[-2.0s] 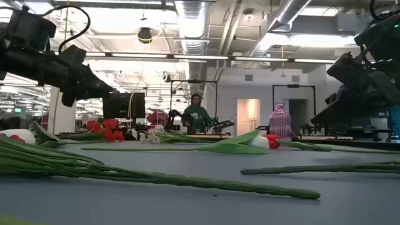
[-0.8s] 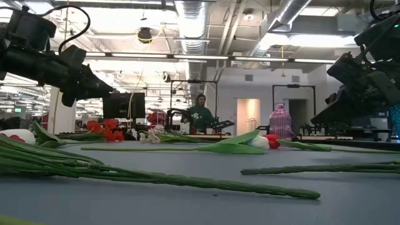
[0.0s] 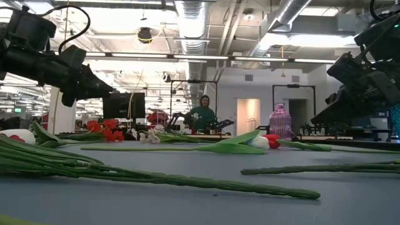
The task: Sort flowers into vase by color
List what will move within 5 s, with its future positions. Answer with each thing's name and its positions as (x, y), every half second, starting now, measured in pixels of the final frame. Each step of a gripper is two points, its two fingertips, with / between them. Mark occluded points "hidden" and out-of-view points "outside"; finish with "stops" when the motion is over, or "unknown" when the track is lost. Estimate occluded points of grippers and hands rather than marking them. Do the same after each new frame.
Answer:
red tulip: (319, 146) (319, 146) (319, 146) (319, 146) (319, 146) (319, 146) (319, 146) (319, 146) (317, 146) (279, 115) (256, 45)
robot's left gripper: (110, 95)/(112, 90) (110, 95)/(112, 90) (111, 94)/(113, 88) (113, 86)/(113, 81) (113, 77)/(110, 70) (106, 39)/(99, 30) (99, 30)/(89, 19) (107, 80)/(102, 74) (115, 89)/(112, 84) (120, 73)/(116, 68) (119, 62)/(115, 58)
robot's right gripper: (312, 122)/(311, 122) (312, 122)/(311, 122) (309, 118)/(308, 119) (279, 56)/(279, 57) (276, 71)/(276, 72) (309, 106)/(311, 106) (335, 138)/(336, 136) (341, 152)/(341, 149) (337, 156)/(337, 156) (277, 115)/(277, 115) (253, 43)/(253, 43)

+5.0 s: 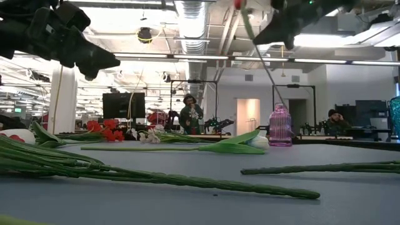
red tulip: (256, 45) (269, 42) (278, 42) (274, 55) (274, 68) (275, 79) (274, 88) (274, 91) stops
robot's left gripper: (119, 62)/(115, 58) (118, 64)/(113, 60) (118, 68)/(114, 64) (118, 70)/(114, 66) (117, 72)/(114, 69) (116, 74)/(113, 71) (116, 75)/(112, 71) (112, 86)/(112, 82) (95, 96)/(99, 95) (74, 124)/(78, 126) (64, 133)/(69, 135)
robot's right gripper: (253, 43)/(253, 43) (269, 32)/(269, 32) (273, 44)/(273, 44) (270, 52)/(270, 52) (268, 69)/(269, 70) (281, 75)/(286, 78) (293, 55)/(300, 65) (273, 23)/(275, 37) (271, 55)/(266, 66) (255, 23)/(245, 35) (276, 39)/(262, 49)

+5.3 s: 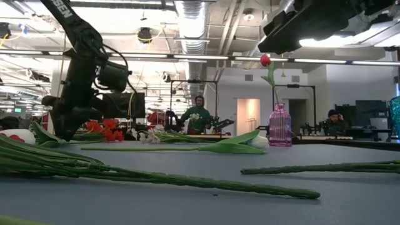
bunch of red flowers: (96, 133) (109, 119) (149, 29) hidden (199, 5) (199, 5) (239, 7) (283, 15) (299, 36) (294, 48) (287, 65)
robot's left gripper: (58, 141)/(63, 144) (82, 123)/(82, 123) (141, 39)/(141, 38) outside outside (207, 2)/(207, 2) (192, 21)/(190, 14) (166, 47)/(165, 42) stops
robot's right gripper: (276, 40)/(261, 49) (274, 40)/(260, 49) (249, 18)/(240, 29) (200, 15)/(198, 29) (191, 2)/(188, 16) (194, 12)/(192, 18) (220, 17)/(220, 18) (278, 52)/(279, 53) (282, 67)/(283, 67) (278, 85)/(279, 85) (276, 93)/(279, 94)

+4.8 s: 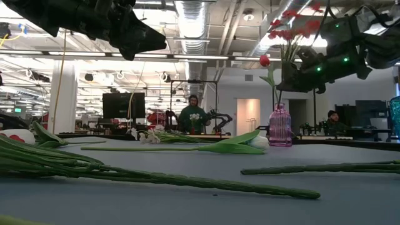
bunch of red flowers: (291, 54) (281, 81) (283, 80) stops
bunch of red flowers: (81, 167) (81, 167) (81, 167) (81, 167) (81, 167) (81, 167) (81, 167) (81, 167) (81, 167) (81, 167) (74, 160)
robot's left gripper: (166, 46)/(165, 41) (165, 48)/(164, 43) (162, 56)/(161, 51) (149, 79)/(147, 73) (128, 72)/(122, 64) (116, 64)/(107, 55) (90, 52)/(74, 41) (70, 45)/(48, 30) (64, 46)/(40, 32) stops
robot's right gripper: (276, 88)/(278, 89) (277, 99)/(284, 100) (293, 84)/(299, 88) (328, 77)/(330, 86) (321, 22)/(312, 45) outside/(299, 31) outside/(222, 29) (76, 72)/(114, 101) (58, 109)/(101, 122) (38, 188)/(94, 182) (88, 183)/(91, 183)

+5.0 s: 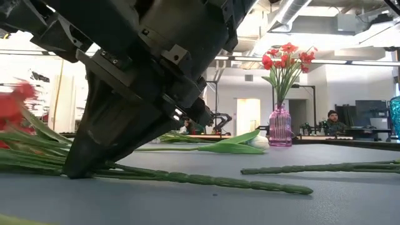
bunch of red flowers: (74, 160) (141, 123) (208, 87) (275, 50) (296, 11) (317, 1) (315, 14) (306, 34) (292, 59) (283, 63) (277, 61)
robot's left gripper: (66, 46)/(43, 32) (85, 45)/(67, 35) (130, 15)/(122, 7) (146, 32)/(142, 26) (152, 32)/(150, 26) (153, 31)/(150, 26) (154, 33)/(152, 28) (150, 43)/(148, 38) (149, 46)/(146, 42) (148, 46)/(146, 43) (147, 49)/(144, 46)
robot's right gripper: (88, 183)/(91, 183) (199, 73)/(200, 74) (299, 36)/(300, 36) (292, 57)/(292, 57) outside outside outside (296, 33)/(296, 33) (282, 56)/(283, 56) (274, 62)/(274, 62) (267, 62)/(268, 62)

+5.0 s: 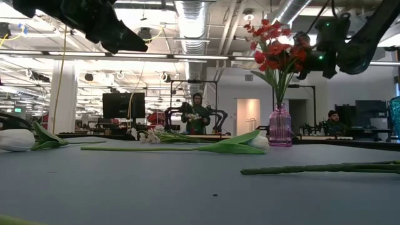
bunch of red flowers: (276, 61) (284, 61) (289, 58) (285, 56) (279, 59) (276, 61) (273, 63) (274, 70) (281, 80) stops
robot's left gripper: (147, 50)/(144, 46) (146, 51)/(143, 47) (147, 49)/(144, 45) (147, 49)/(144, 45) (143, 56)/(141, 52) (143, 57)/(140, 53) (143, 56)/(140, 52) (143, 56)/(140, 52) (143, 56)/(140, 52) (145, 53)/(142, 49) (145, 53)/(142, 48)
robot's right gripper: (267, 62)/(268, 62) (269, 65)/(270, 66) (289, 60)/(289, 61) (281, 60)/(281, 61) (276, 62)/(277, 62) (270, 66)/(270, 66) (270, 70)/(271, 70) (265, 68)/(269, 69) (272, 66)/(277, 66) (284, 73)/(289, 72) (282, 47)/(288, 48)

